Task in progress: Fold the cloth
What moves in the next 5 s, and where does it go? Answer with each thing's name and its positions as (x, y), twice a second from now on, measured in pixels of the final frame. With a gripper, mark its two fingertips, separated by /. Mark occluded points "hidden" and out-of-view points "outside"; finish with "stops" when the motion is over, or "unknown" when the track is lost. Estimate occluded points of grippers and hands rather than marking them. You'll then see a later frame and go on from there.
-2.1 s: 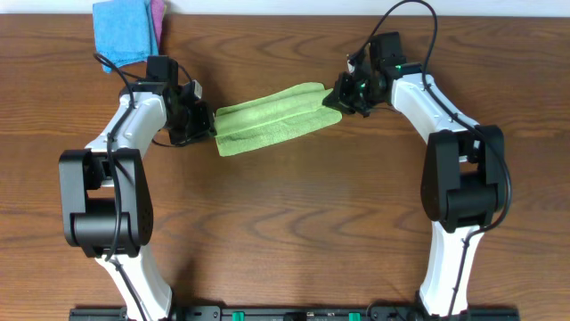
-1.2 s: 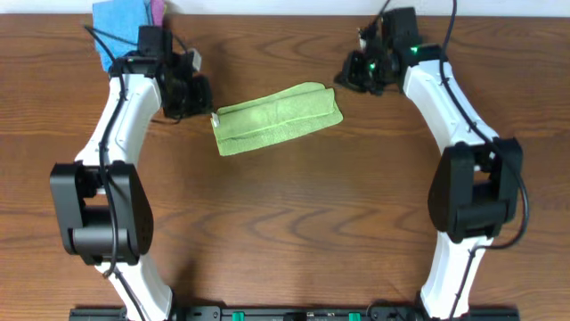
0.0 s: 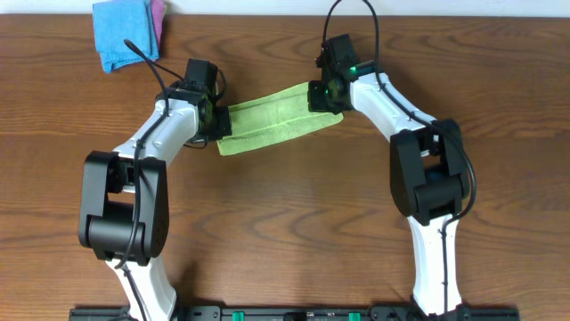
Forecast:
robot's left gripper: (216, 131)/(217, 131) (216, 130)/(217, 129) (218, 122)/(218, 122) (221, 130)/(222, 130) (221, 130)/(222, 130) (221, 131)/(222, 131) (221, 131)/(222, 131) (221, 131)/(222, 131) (234, 128)/(235, 128) (260, 130)/(261, 130) (231, 97)/(237, 95)
robot's right gripper: (317, 104)/(317, 104) (317, 121)/(317, 121) (317, 123)/(317, 123) (308, 127)/(335, 126) (359, 91)/(380, 105) (328, 110)/(342, 126) (314, 113)/(329, 126) (319, 127)/(319, 127) (297, 104)/(297, 104) (285, 114)/(285, 114) (284, 118)/(284, 118)

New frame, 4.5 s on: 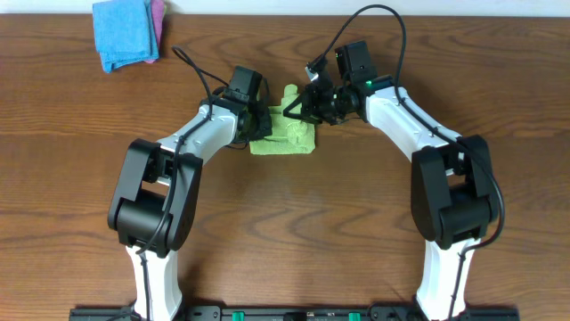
green cloth: (283, 125) (283, 126) (282, 127) (281, 127) (281, 127) (281, 127) (281, 127) (281, 127) (280, 127) (281, 127) (224, 32)
robot's left gripper: (260, 130)/(261, 130) (236, 98)/(242, 97) (207, 104)/(218, 102) (191, 117)/(211, 112) (219, 133)/(252, 123) (239, 142)/(267, 127) (247, 141)/(273, 124) (247, 141)/(273, 125) (248, 142)/(273, 125) (267, 139)/(268, 139) (215, 25)/(215, 24)
robot's right gripper: (285, 114)/(285, 114) (285, 117)/(285, 117) (268, 120)/(273, 121) (246, 107)/(260, 112) (347, 130)/(347, 130) (373, 131)/(373, 131) (339, 126)/(339, 126) (315, 130)/(315, 130) (307, 130)/(307, 130) (305, 132)/(305, 132) (334, 106)/(334, 106)

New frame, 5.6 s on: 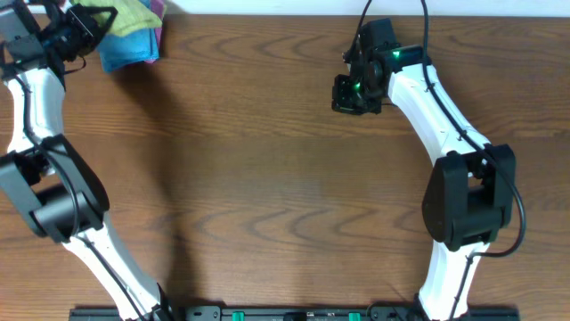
green cloth: (120, 12) (111, 9) (104, 8) (105, 10) (112, 15) (110, 19) (103, 18) (103, 22) (99, 26) stops
robot's left gripper: (114, 11)/(114, 11) (109, 2)/(109, 2) (89, 10)/(90, 10) (97, 1)/(97, 1) (111, 25)/(111, 25) (94, 25)/(112, 20) (65, 16)/(83, 9) (60, 21)/(79, 9) (53, 21)/(74, 8) (49, 23)/(70, 7) (60, 13)/outside
robot's right gripper: (335, 108)/(335, 108) (340, 120)/(340, 120) (341, 126)/(341, 126) (331, 132)/(331, 132) (332, 133)/(332, 133) (332, 133)/(332, 133) (328, 134)/(328, 134) (326, 135)/(326, 135) stops

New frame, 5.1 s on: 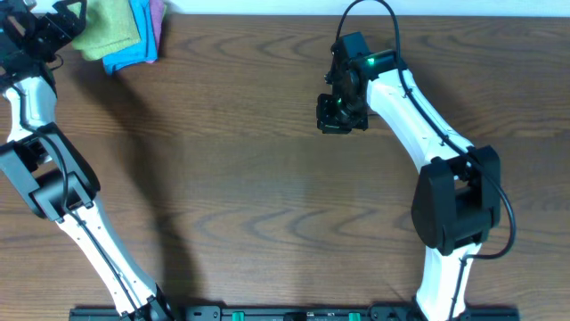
robot's left gripper: (61, 12)/outside (59, 14)/outside (60, 12)/outside (93, 10)/outside outside (86, 10)/outside (76, 17)/(105, 2) (59, 16)/outside (74, 10)/(93, 1) (89, 11)/(90, 11) (108, 27)/(109, 26)
robot's right gripper: (324, 132)/(324, 132) (324, 132)/(324, 132) (274, 81)/(274, 81) (233, 78)/(233, 78) (231, 79)/(231, 79) (230, 80)/(230, 80) (229, 79)/(229, 79) (229, 80)/(229, 80) (229, 80)/(229, 80) (270, 80)/(280, 83) (343, 94)/(393, 85)

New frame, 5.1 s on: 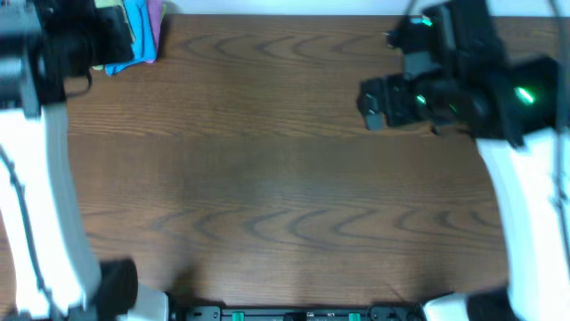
robot's left gripper: (122, 32)/(124, 32) (127, 145)/(129, 145) (104, 182)/(170, 193) (105, 198)/(169, 209) (74, 195)/(143, 196) (81, 200)/(138, 187) (120, 204)/(168, 196) (125, 207)/(171, 199) (130, 210)/(174, 202) stops
robot's right gripper: (361, 105)/(416, 94) (424, 222)/(487, 204) (419, 231)/(478, 216) (419, 231)/(478, 216) (419, 231)/(478, 216) (419, 231)/(478, 217) (419, 231)/(478, 217) (419, 231)/(478, 217) (419, 231)/(478, 217) (419, 231)/(478, 217) (426, 244)/(486, 230)

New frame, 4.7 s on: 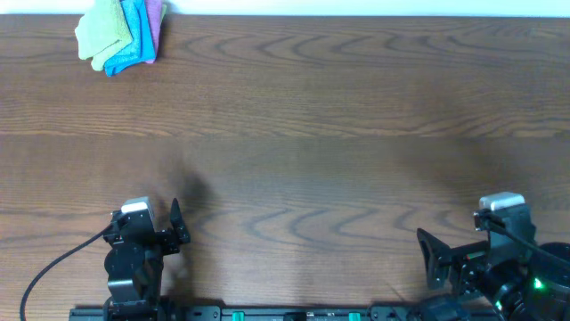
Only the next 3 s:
robot's right gripper: (419, 231)/(478, 217) (441, 250)/(505, 242) (447, 233)/(511, 231) (419, 211)/(472, 213) (403, 219)/(450, 220) stops

